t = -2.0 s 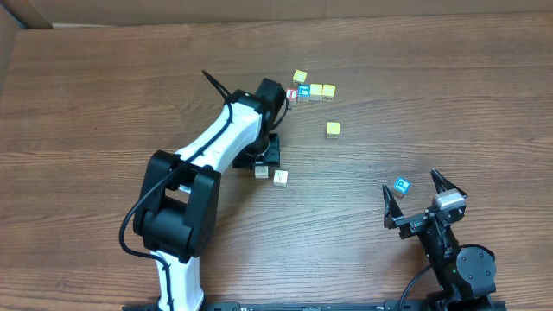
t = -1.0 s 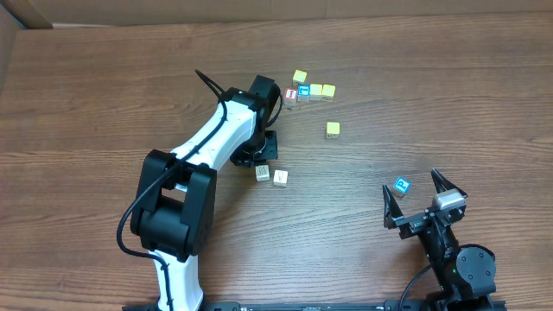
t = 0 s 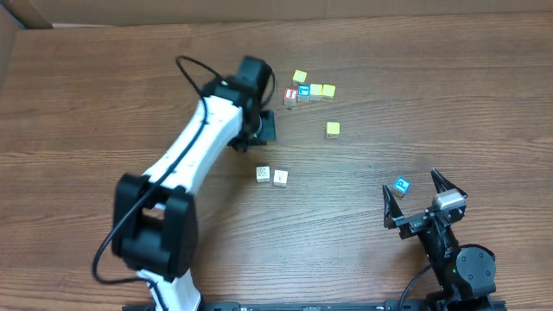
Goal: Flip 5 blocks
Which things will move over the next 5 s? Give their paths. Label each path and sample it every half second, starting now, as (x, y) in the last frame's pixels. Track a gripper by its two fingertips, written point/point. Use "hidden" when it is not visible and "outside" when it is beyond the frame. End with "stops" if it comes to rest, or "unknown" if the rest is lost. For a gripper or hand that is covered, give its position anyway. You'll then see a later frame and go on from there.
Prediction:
robot's left gripper: (255, 138)/(260, 138) (212, 87)/(249, 83) (144, 91)/(185, 75) (113, 100)/(152, 79) stops
robot's right gripper: (386, 186)/(431, 171) (385, 186)/(431, 171) (386, 186)/(431, 171) (385, 186)/(431, 171) (387, 185)/(433, 171) (383, 189)/(427, 173) (391, 153)/(441, 141) (342, 127)/(356, 128) (269, 151)/(269, 151) (259, 155)/(259, 155) (265, 166)/(265, 166)

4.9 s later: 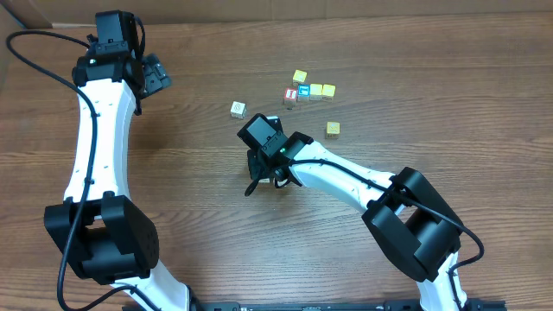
robot's right gripper: (264, 165)/(264, 165) (266, 166)/(266, 166) (299, 144)/(299, 144) (293, 171)/(293, 171) (287, 177)/(287, 177) (285, 178)/(286, 178) (287, 180)/(287, 180) (284, 179)/(284, 179) (294, 173)/(294, 173) (250, 155)/(250, 155) (235, 179)/(235, 179)

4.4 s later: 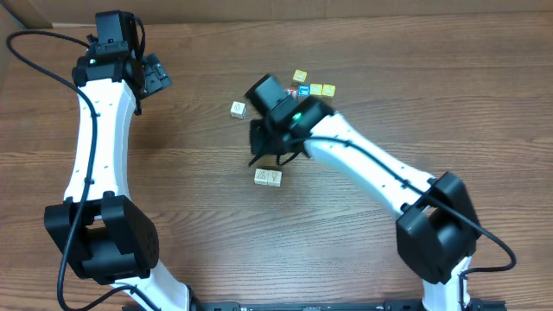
robot's right gripper: (261, 146)/(261, 146) (234, 180)/(234, 180) (244, 180)/(244, 180) (248, 181)/(248, 181) (251, 181)/(251, 181) (254, 183)/(254, 183) (256, 184)/(256, 184) (250, 174)/(250, 174) (302, 171)/(302, 171) (285, 194)/(285, 194) (284, 197)/(284, 197)

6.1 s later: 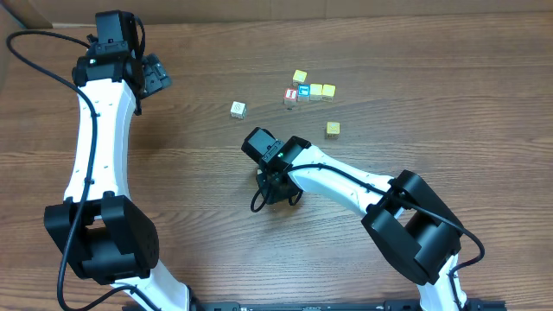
robot's right gripper: (279, 193)/(279, 193) (278, 192)/(278, 192) (273, 191)/(273, 191) (314, 110)/(347, 113) (321, 124)/(346, 123) (326, 125)/(345, 124) (328, 132)/(340, 131) (327, 135)/(343, 135) (328, 131)/(339, 131) (328, 131)/(339, 131) (327, 136)/(337, 136)

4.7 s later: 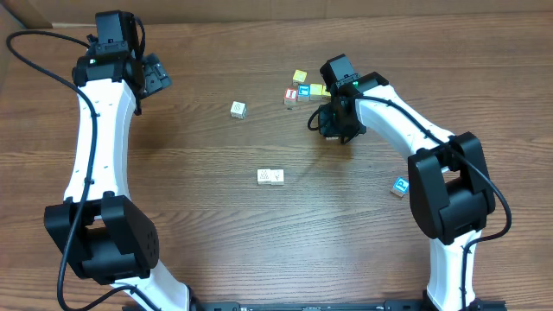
yellow-topped block: (332, 132) (328, 143) (307, 160) (294, 169) stops
robot's right gripper: (328, 131)/(339, 131) (324, 143)/(334, 142) (302, 158)/(312, 159) (289, 168)/(299, 169) (290, 170)/(299, 171) (284, 172)/(306, 173) (316, 155)/(317, 156) (320, 166)/(320, 166) (318, 164)/(318, 164) (310, 165)/(310, 165) (305, 170)/(305, 170)

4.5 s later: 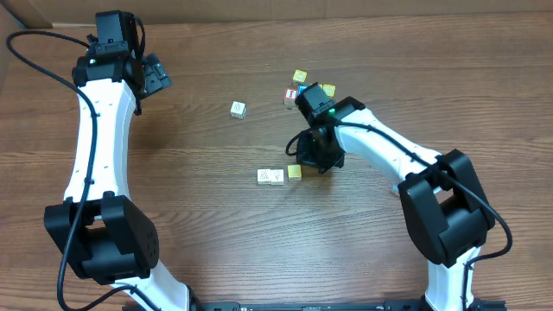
robot's right gripper: (310, 165)/(310, 165) (305, 170)/(305, 170) (304, 160)/(304, 160) (306, 163)/(306, 163) (302, 169)/(302, 169) (302, 167)/(303, 167) (305, 155)/(305, 155) (300, 160)/(300, 160) (296, 165)/(296, 165) stops

